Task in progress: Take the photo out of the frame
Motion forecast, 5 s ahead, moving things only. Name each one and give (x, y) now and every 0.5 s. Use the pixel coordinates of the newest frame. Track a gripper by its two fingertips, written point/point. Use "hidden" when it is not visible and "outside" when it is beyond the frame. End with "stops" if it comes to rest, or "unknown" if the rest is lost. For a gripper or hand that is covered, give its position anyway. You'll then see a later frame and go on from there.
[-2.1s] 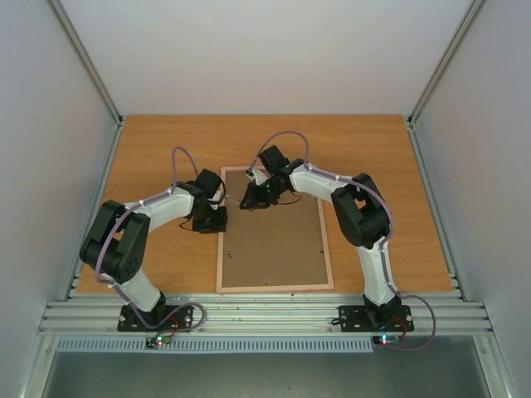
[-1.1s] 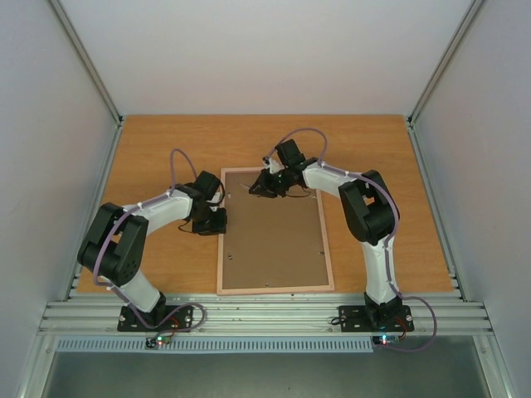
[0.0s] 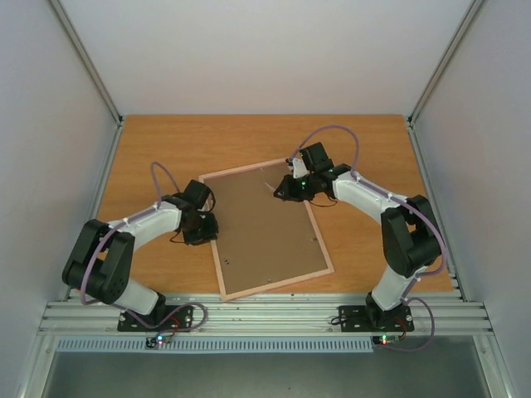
wooden picture frame: (261, 226) (252, 217) (244, 209) (243, 208) (243, 208) (243, 208) (248, 207) (262, 206) (274, 212) (278, 222) (279, 224)
thin screwdriver: (274, 191) (276, 195) (277, 200) (278, 203) (279, 205) (279, 206) (279, 206) (277, 207) (271, 205) (252, 206) (240, 211)
robot's left gripper: (215, 240)/(218, 238) (209, 245)/(212, 242) (218, 250)/(222, 244) (188, 222)/(202, 210) (175, 184)/(196, 180) (180, 183)/(199, 180) (188, 186)/(196, 185) (197, 199)/(202, 198) (212, 224)/(216, 224) (215, 240)/(219, 240) (216, 243)/(220, 242)
robot's right gripper: (275, 196)/(278, 195) (280, 202)/(283, 200) (279, 206)/(281, 205) (280, 211)/(283, 210) (281, 211)/(283, 209) (281, 213)/(283, 212) (281, 213)/(283, 212) (280, 214)/(282, 212) (272, 212)/(275, 210) (255, 212)/(257, 210) (241, 218)/(243, 217)

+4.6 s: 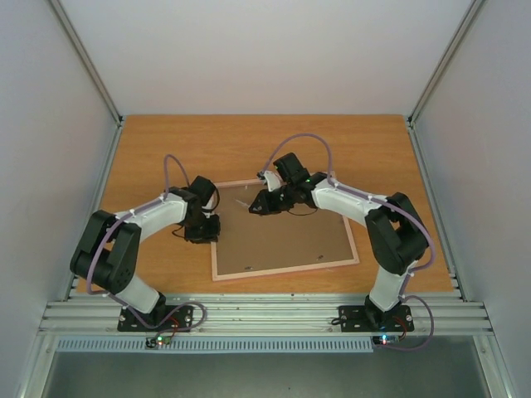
thin screwdriver: (248, 206) (238, 213) (232, 217) (232, 218) (232, 217) (231, 216) (231, 216) (230, 216) (232, 218) (235, 219) (245, 215)
robot's right gripper: (250, 212)/(252, 211) (238, 219)/(240, 218) (233, 221)/(235, 219) (234, 224)/(236, 223) (234, 227)/(235, 226) (233, 221)/(235, 219) (233, 223)/(235, 222) (231, 222)/(233, 220) (235, 226)/(237, 225) (239, 225)/(241, 223) (247, 219)/(249, 217)

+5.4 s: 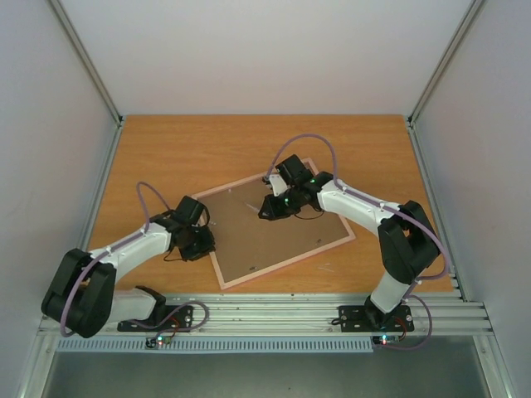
thin screwdriver: (258, 211) (256, 205) (261, 206) (263, 206) (265, 206) (265, 207) (252, 216) (243, 226) stops
robot's left gripper: (213, 252)/(216, 250) (201, 259)/(219, 249) (187, 198)/(213, 196) (201, 189)/(224, 191) (207, 196)/(221, 197) (211, 215)/(218, 215) (211, 235)/(218, 233) (213, 243)/(219, 242) stops
robot's right gripper: (260, 217)/(262, 216) (258, 211)/(260, 209) (263, 213)/(265, 211) (267, 212)/(270, 210) (268, 213)/(271, 211) (267, 213)/(269, 211) (254, 222)/(256, 220) (244, 233)/(246, 231) (243, 241)/(245, 239) (243, 241)/(244, 239) (243, 236)/(245, 235)

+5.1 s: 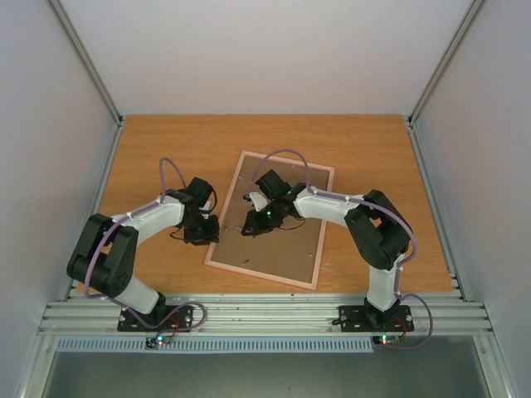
wooden picture frame: (274, 219) (273, 219) (273, 219) (273, 219) (274, 222) (272, 230) stops
thin screwdriver: (241, 229) (249, 222) (260, 218) (269, 216) (268, 212) (255, 209) (245, 214) (239, 214) (238, 213) (238, 210) (237, 207)
robot's left gripper: (215, 243)/(220, 242) (212, 244)/(220, 242) (211, 211)/(230, 208) (224, 201)/(237, 200) (227, 209)/(231, 208) (223, 227)/(227, 227) stops
robot's right gripper: (244, 235)/(246, 233) (251, 229)/(253, 227) (261, 223)/(263, 221) (271, 223)/(273, 221) (270, 220)/(272, 219) (257, 214)/(259, 213) (244, 221)/(246, 219) (240, 220)/(242, 219) (239, 218)/(241, 217) (241, 214)/(243, 212) (241, 212)/(243, 211)

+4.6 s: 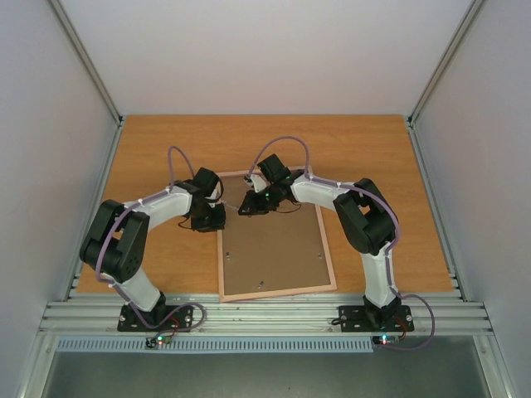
wooden picture frame: (271, 231) (271, 231) (271, 231) (270, 231) (269, 230) (260, 226) (252, 217) stops
thin screwdriver: (238, 209) (239, 206) (250, 197) (260, 192) (270, 188) (278, 193) (280, 192) (281, 193) (281, 193) (279, 196) (277, 197)
robot's left gripper: (222, 230)/(226, 229) (223, 230)/(226, 229) (222, 230)/(226, 229) (221, 230)/(225, 229) (219, 236)/(222, 235) (213, 246)/(216, 244) (215, 251)/(219, 245) (194, 231)/(211, 215) (180, 185)/(207, 184) (192, 185)/(210, 187) (196, 189)/(205, 190)
robot's right gripper: (241, 213)/(243, 212) (240, 211)/(242, 210) (251, 203)/(254, 202) (252, 202)/(254, 201) (271, 195)/(274, 194) (278, 201)/(281, 200) (281, 200)/(283, 199) (283, 199)/(286, 198) (282, 200)/(285, 199) (281, 203)/(283, 201) (279, 204)/(281, 203)

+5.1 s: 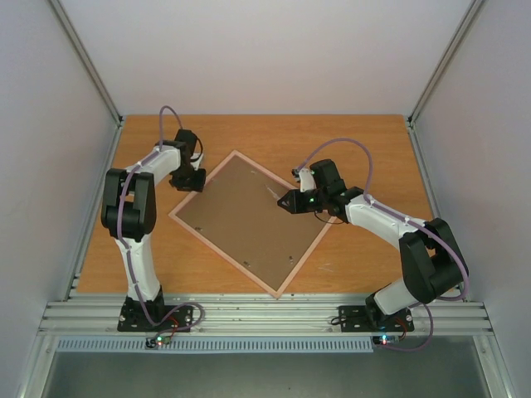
wooden picture frame: (254, 219) (266, 220) (271, 222) (275, 223) (280, 224) stops
thin screwdriver: (277, 197) (274, 202) (263, 209) (251, 215) (239, 221) (237, 222) (237, 220) (243, 214) (270, 199) (322, 178) (356, 170)
robot's left gripper: (196, 190)/(205, 191) (202, 208)/(207, 207) (208, 225)/(213, 224) (213, 233)/(218, 232) (215, 235)/(219, 234) (215, 235)/(219, 235) (215, 235)/(219, 235) (215, 236)/(219, 236) (206, 229)/(220, 226) (184, 218)/(207, 211) (184, 225)/(208, 217)
robot's right gripper: (279, 204)/(281, 203) (275, 209)/(277, 207) (261, 215)/(263, 213) (248, 225)/(250, 223) (241, 227)/(243, 226) (239, 228)/(241, 226) (239, 225)/(240, 223) (245, 220)/(247, 218) (270, 202)/(272, 200) (324, 182)/(327, 181) (368, 179)/(372, 179)

